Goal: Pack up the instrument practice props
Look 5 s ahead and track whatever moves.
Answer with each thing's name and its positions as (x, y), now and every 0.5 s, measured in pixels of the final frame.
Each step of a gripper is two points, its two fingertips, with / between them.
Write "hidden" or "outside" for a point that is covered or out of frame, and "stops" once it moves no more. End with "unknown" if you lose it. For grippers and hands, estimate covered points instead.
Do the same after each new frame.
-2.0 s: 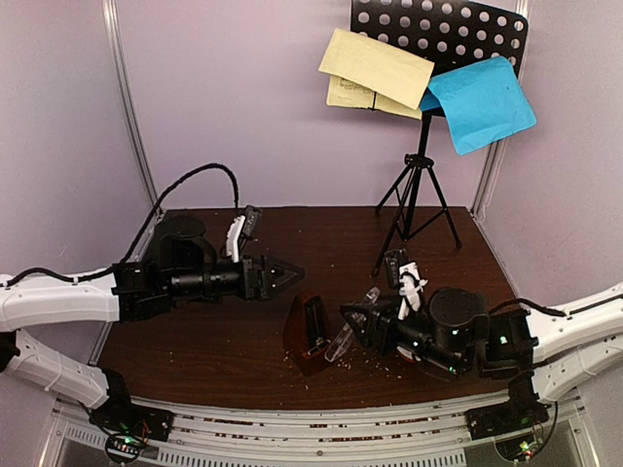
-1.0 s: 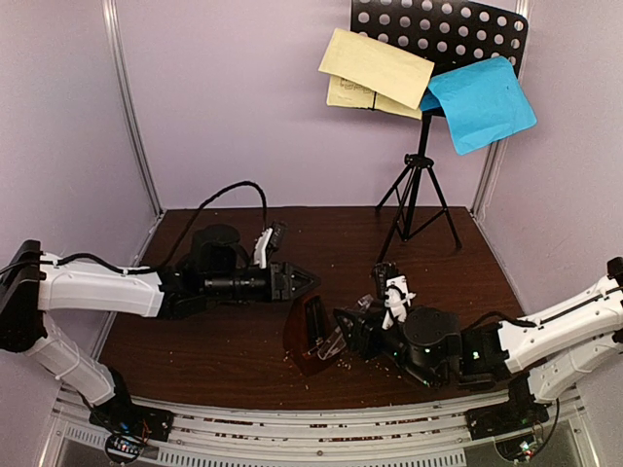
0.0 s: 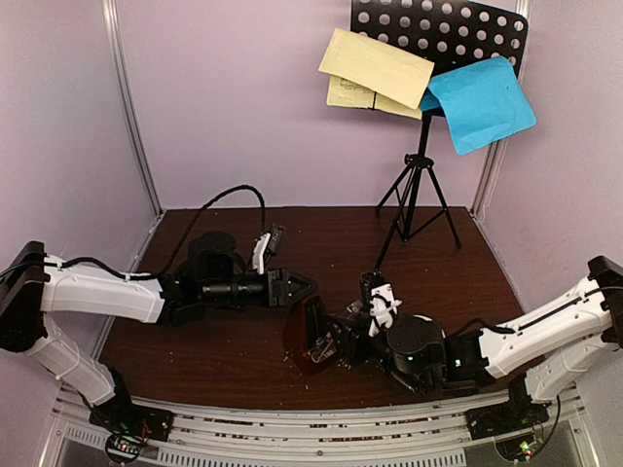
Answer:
clear plastic metronome cover: (336, 332) (328, 337) (325, 336) (324, 334) (322, 333) (322, 333) (321, 332) hidden hidden hidden (318, 328)
left gripper: (318, 283)/(318, 287) (318, 284)/(318, 288) (318, 284)/(318, 288) (318, 284)/(318, 288) (318, 284)/(318, 288) (318, 284)/(318, 288) (318, 284)/(318, 288) (318, 284)/(318, 288) (318, 284)/(318, 288) (309, 281)/(309, 285) (296, 266)/(296, 270)
right gripper: (326, 318)/(337, 329) (315, 327)/(330, 332) (313, 326)/(328, 331) (311, 325)/(327, 330) (311, 324)/(326, 329) (309, 324)/(325, 329) (305, 325)/(323, 328) (301, 327)/(325, 325) (303, 338)/(333, 323) (300, 341)/(344, 318) (342, 311)/(363, 311)

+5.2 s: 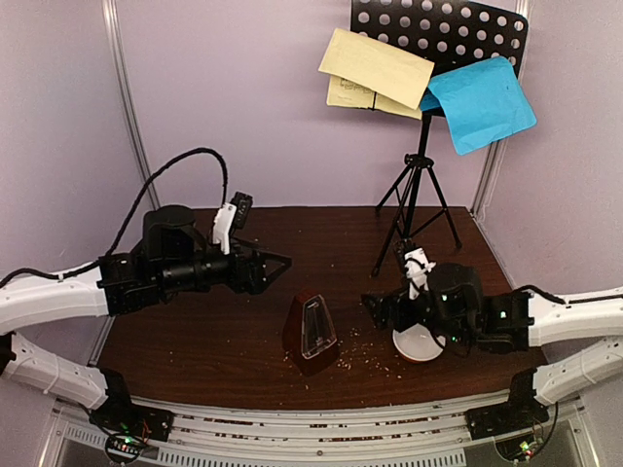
clear plastic metronome cover: (318, 328) (318, 328) (318, 328) (318, 327) (315, 319) (310, 308) (310, 305) (310, 305) (313, 292) (317, 278) (317, 278)
red-brown metronome: (310, 335) (310, 335) (310, 335) (310, 334) (305, 328) (299, 317) (299, 314) (299, 314) (302, 305) (305, 294) (305, 294)
left gripper: (291, 259)/(291, 264) (327, 298)/(306, 318) (326, 305)/(300, 325) (324, 303)/(297, 323) (318, 292)/(296, 315) (316, 278)/(301, 304) (304, 258)/(296, 275) (283, 248)/(282, 252) (297, 246)/(296, 250) (313, 242)/(310, 248) (317, 263)/(304, 276)
right gripper: (362, 297)/(371, 307) (406, 254)/(412, 270) (410, 258)/(418, 274) (413, 257)/(421, 275) (416, 255)/(425, 275) (414, 258)/(422, 278) (373, 289)/(383, 310) (316, 338)/(328, 357) (317, 329)/(326, 348) (329, 309)/(336, 328) (334, 316)/(348, 338)

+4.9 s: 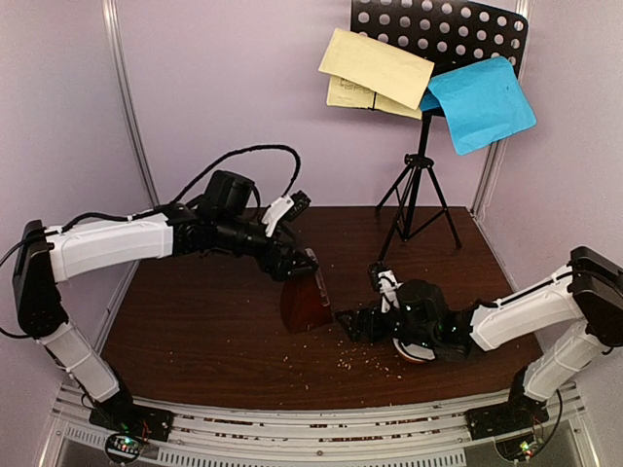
left gripper: (318, 264)/(303, 275) (312, 261)/(311, 278) (311, 261)/(312, 276) (307, 253)/(309, 268) stops
right gripper: (336, 314)/(349, 337) (322, 324)/(340, 348) (306, 332)/(324, 356) (298, 337)/(312, 361) (302, 336)/(312, 357) (302, 335)/(311, 355) (301, 332)/(309, 353) (300, 327)/(308, 349) (303, 326)/(313, 347) (308, 320)/(318, 346) (307, 329)/(321, 353)

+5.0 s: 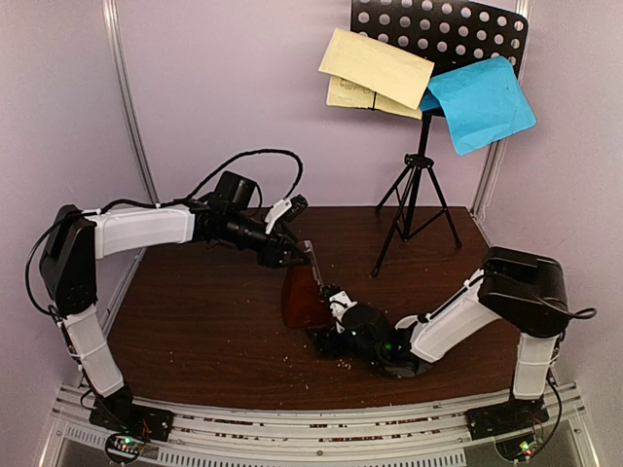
clear plastic metronome cover: (314, 270) (315, 278) (308, 280) (267, 289) (215, 298) (207, 298) stops
red-brown metronome: (304, 287) (304, 293) (297, 294) (260, 301) (213, 307) (208, 307) stops
left gripper: (305, 250)/(307, 264) (300, 263)/(303, 277) (269, 223)/(272, 246) (253, 209)/(237, 230) (241, 198)/(225, 223) (224, 188)/(210, 214) (222, 190)/(208, 216) (226, 196)/(213, 221) (229, 200)/(216, 224) (231, 204)/(219, 227) (233, 206)/(220, 229)
right gripper: (307, 330)/(320, 353) (321, 301)/(334, 328) (323, 285)/(328, 309) (281, 307)/(287, 330) (244, 315)/(256, 339) (278, 287)/(293, 316) (391, 248)/(394, 266) (406, 205)/(408, 223) (397, 195)/(405, 210) (393, 193)/(401, 207) (392, 193)/(399, 207)

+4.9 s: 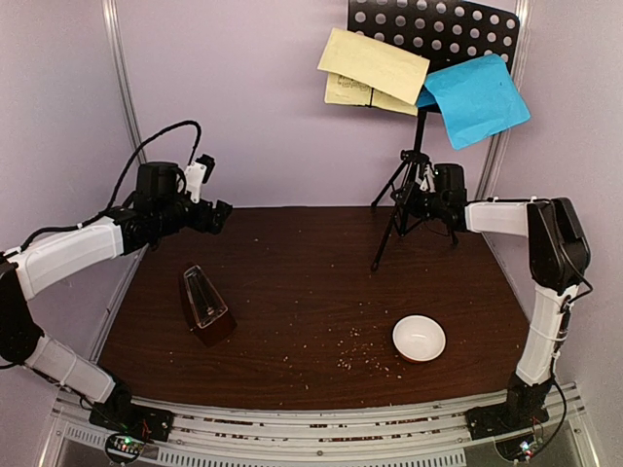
black music stand: (422, 122) (419, 122) (397, 130) (358, 143) (340, 150) stops
yellow sheet music: (373, 73) (369, 72) (339, 80) (291, 97) (268, 108) (266, 109) (266, 109) (266, 109) (265, 108) (265, 104) (262, 94)
blue paper sheet: (475, 99) (471, 101) (453, 106) (427, 115) (416, 123) stops
left gripper: (233, 206)/(220, 229) (233, 206)/(220, 229) (234, 207)/(221, 230) (223, 195)/(211, 220) (212, 191)/(202, 217) (208, 188)/(198, 216) (206, 184)/(203, 196) (192, 165)/(192, 170) (204, 106)/(208, 126) (208, 49)/(209, 82) (222, 28)/(222, 44)
right gripper: (392, 194)/(400, 207) (387, 196)/(395, 210) (368, 211)/(376, 224) (333, 240)/(341, 255) (317, 256)/(326, 274) (325, 262)/(333, 276) (299, 284)/(305, 292) (267, 283)/(271, 288) (281, 270)/(284, 274) (287, 250)/(290, 255) (276, 180)/(278, 186)

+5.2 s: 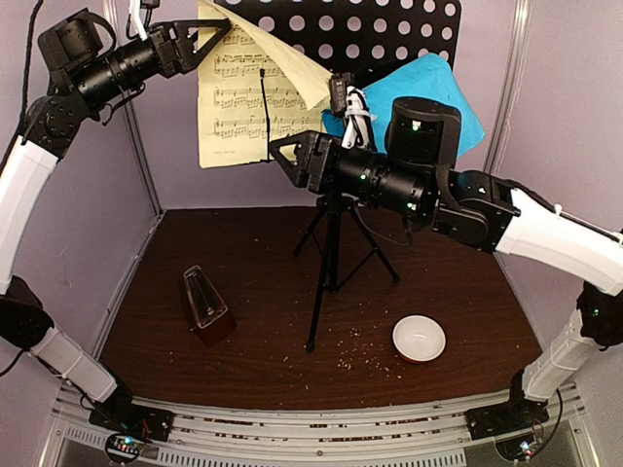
yellow sheet music: (260, 90) (260, 86) (260, 84) (260, 86) (259, 86) (251, 91) (240, 97) (191, 98) (164, 106) (145, 149) (134, 174)
left gripper: (230, 22)/(230, 27) (225, 27)/(225, 32) (218, 41)/(218, 47) (218, 56)/(218, 62) (213, 62)/(213, 67) (203, 63)/(203, 68) (191, 64)/(191, 69) (137, 84)/(138, 89) (123, 97)/(124, 102) (116, 132)/(117, 137) (114, 153)/(115, 158)
right gripper: (270, 144)/(272, 150) (262, 112)/(263, 118) (251, 95)/(252, 101) (251, 80)/(250, 86) (250, 85)/(250, 90) (252, 87)/(251, 93) (253, 89)/(253, 94) (253, 89)/(253, 94) (252, 91)/(252, 96) (250, 99)/(249, 105) (251, 99)/(250, 105)

